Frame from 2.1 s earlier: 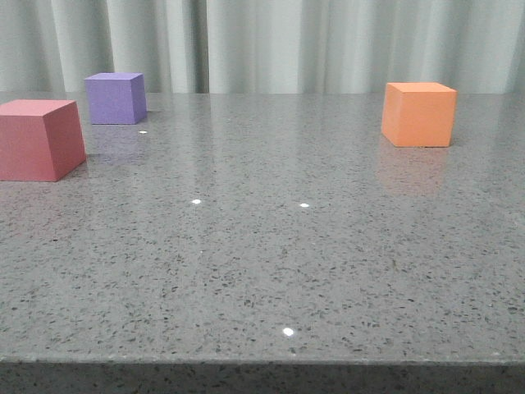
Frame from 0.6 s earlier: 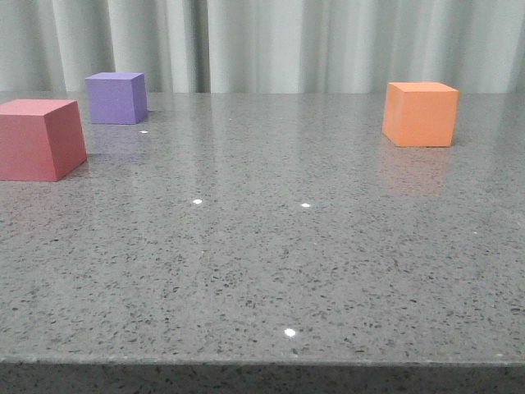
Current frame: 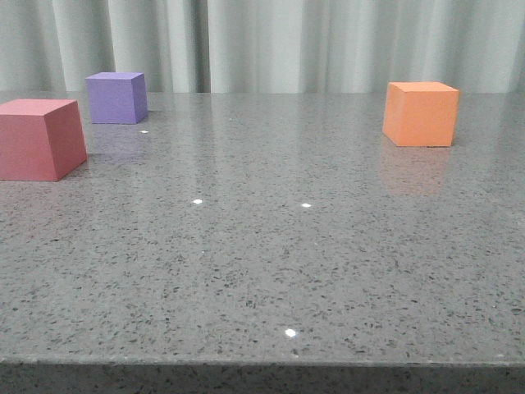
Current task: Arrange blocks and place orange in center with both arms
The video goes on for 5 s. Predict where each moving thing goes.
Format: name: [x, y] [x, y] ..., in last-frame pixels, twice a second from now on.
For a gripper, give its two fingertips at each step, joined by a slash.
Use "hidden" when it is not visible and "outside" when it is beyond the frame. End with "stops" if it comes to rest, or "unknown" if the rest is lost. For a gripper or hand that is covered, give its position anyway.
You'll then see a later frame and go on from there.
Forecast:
orange block: [420, 113] [420, 113] [420, 113] [420, 113] [400, 100] [315, 63] [249, 95] [245, 103] [243, 103] [241, 112] [241, 112]
right gripper: outside outside [409, 30]/[489, 39] [382, 102]/[452, 99] [371, 98]/[431, 91] [284, 59]/[343, 58] [220, 92]/[276, 95] [217, 98]/[272, 103] [213, 99]/[270, 104] [206, 98]/[277, 105] [232, 37]/[306, 39]

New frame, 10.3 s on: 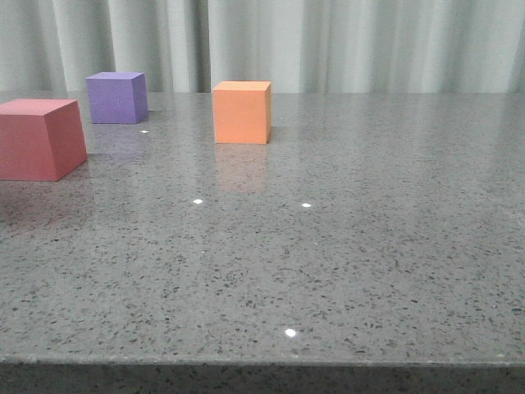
orange block: [241, 112] [241, 112] [241, 112] [241, 112] [240, 105] [214, 32] [113, 13] [67, 53] [72, 78] [79, 107] [80, 112]
left gripper: outside outside [197, 63]/[276, 60] [209, 100]/[283, 101] [211, 91]/[270, 99] [184, 14]/[241, 22] [79, 0]/[139, 4] [28, 35]/[93, 44] [35, 63]/[98, 71] [46, 93]/[106, 101] outside

